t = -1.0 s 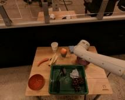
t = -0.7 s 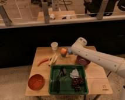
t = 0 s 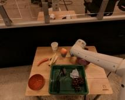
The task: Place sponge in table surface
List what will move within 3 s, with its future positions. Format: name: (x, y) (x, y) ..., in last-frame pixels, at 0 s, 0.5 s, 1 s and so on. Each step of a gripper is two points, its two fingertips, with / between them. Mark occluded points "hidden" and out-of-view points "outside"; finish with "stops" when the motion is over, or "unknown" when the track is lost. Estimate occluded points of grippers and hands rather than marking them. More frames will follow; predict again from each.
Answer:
blue sponge: (73, 53) (72, 55) (72, 57) (71, 57) (71, 58) (71, 60) (71, 60)
robot's right gripper: (75, 55)/(75, 55) (75, 58)/(75, 57) (75, 59)/(74, 58) (75, 63)/(73, 55) (75, 64)/(72, 54) (75, 64)/(72, 54) (76, 64)/(73, 53)

